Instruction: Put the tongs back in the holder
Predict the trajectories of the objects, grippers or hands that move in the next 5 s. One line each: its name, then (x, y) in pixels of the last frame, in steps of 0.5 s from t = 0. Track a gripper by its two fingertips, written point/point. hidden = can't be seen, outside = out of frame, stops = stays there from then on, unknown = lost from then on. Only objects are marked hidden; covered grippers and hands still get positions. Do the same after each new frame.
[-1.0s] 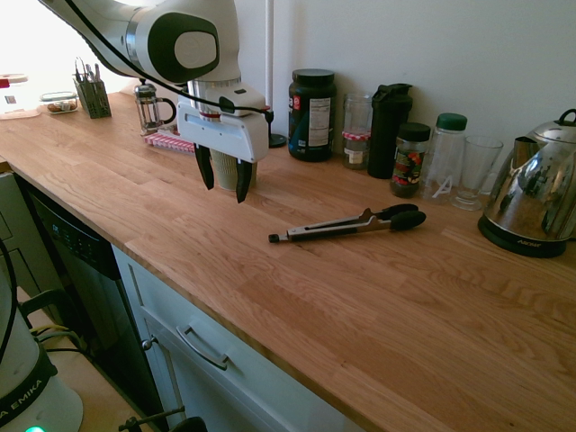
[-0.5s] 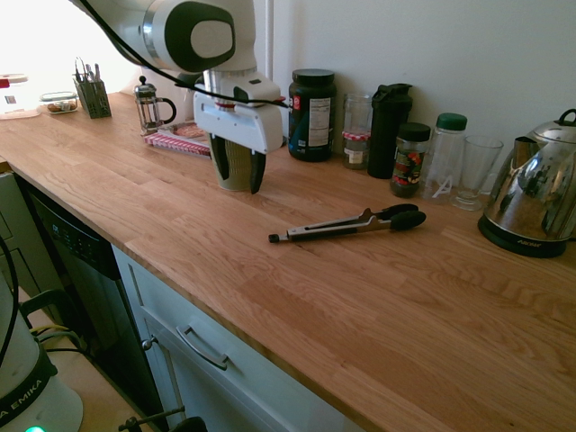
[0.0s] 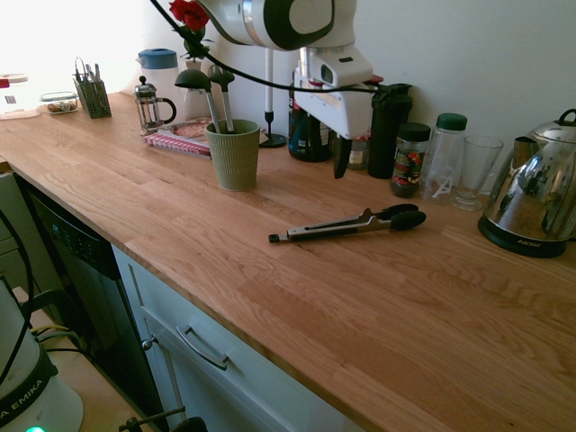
metal tongs with black tips: (355, 223) (355, 223) (355, 223) (354, 222) (351, 219) (352, 220) (330, 136) (278, 42) (263, 41) (258, 64) (264, 76)
gripper: (337, 172)/(317, 155) (369, 207)/(349, 187) (372, 218)/(353, 197) (369, 219)/(352, 201) (364, 215)/(358, 208) (363, 214)/(362, 214) (352, 135)/(352, 135) (293, 13)/(293, 13) (256, 9)/(256, 9) (261, 50)/(261, 50) (274, 56)/(274, 56)

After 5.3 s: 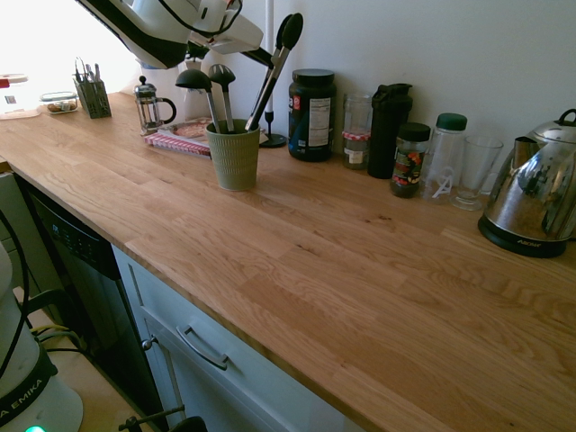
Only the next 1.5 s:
metal tongs with black tips: (269, 81) (263, 101) (259, 115) (259, 115)
gripper: (274, 63)/(274, 63) (270, 76)/(270, 76) (272, 76)/(268, 76) (262, 59)/(250, 57)

